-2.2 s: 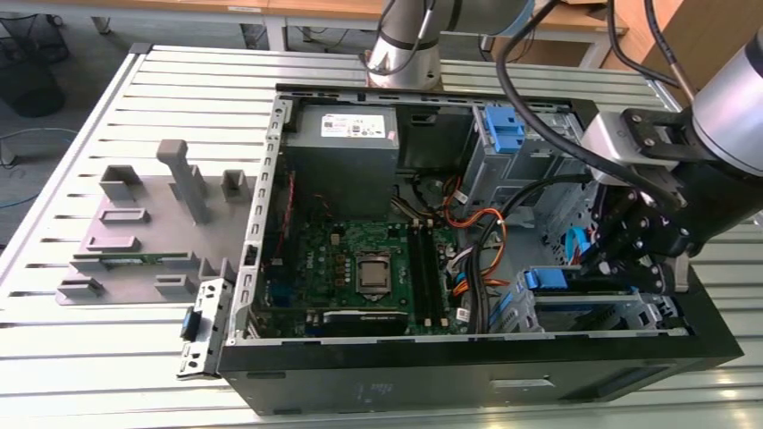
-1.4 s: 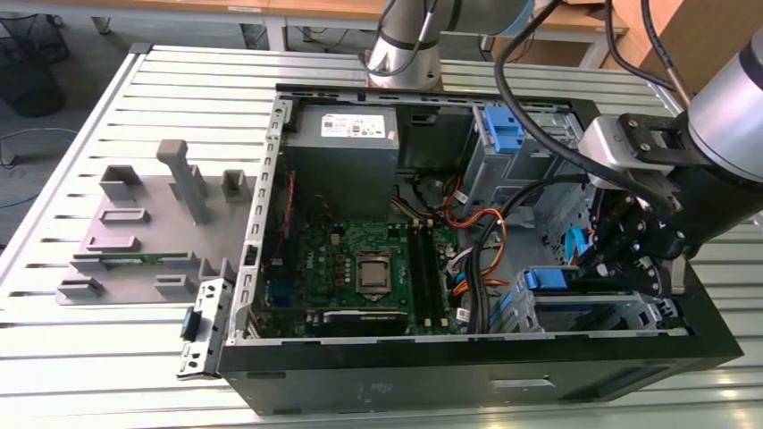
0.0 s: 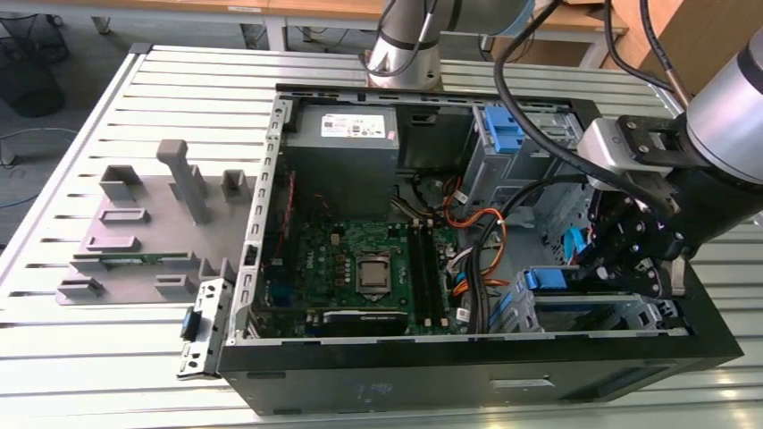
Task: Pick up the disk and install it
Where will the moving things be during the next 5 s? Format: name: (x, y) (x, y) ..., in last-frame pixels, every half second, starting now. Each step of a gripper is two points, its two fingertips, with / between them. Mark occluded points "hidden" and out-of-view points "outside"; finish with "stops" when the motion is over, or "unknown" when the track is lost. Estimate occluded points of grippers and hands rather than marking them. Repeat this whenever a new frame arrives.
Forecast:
gripper: (588, 264)/(591, 276) (590, 261)/(594, 274) (593, 258)/(597, 271) (593, 256)/(597, 269) (593, 256)/(597, 269) (592, 253)/(595, 266) (591, 250)/(594, 262) (591, 249)/(594, 262) (591, 249)/(595, 262) (596, 244)/(600, 257) (600, 239)/(604, 252)

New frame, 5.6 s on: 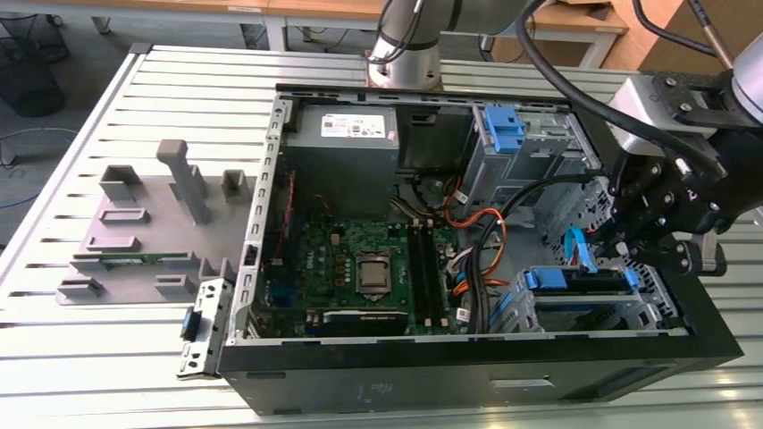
gripper: (604, 239)/(608, 252) (611, 239)/(616, 252) (614, 239)/(618, 252) (614, 238)/(619, 252) (615, 238)/(619, 251) (615, 237)/(620, 250) (618, 236)/(622, 249) stops

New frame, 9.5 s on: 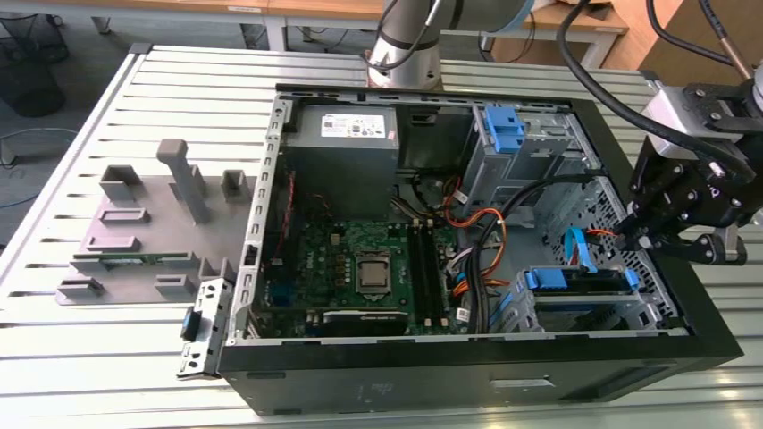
gripper: (625, 233)/(630, 246) (626, 234)/(630, 246) (626, 234)/(630, 245) (627, 236)/(629, 243) (626, 236)/(629, 243) (619, 236)/(622, 243) (619, 236)/(621, 243) (619, 237)/(621, 243) (619, 239)/(621, 245) (618, 245)/(620, 252) (619, 251)/(621, 257)

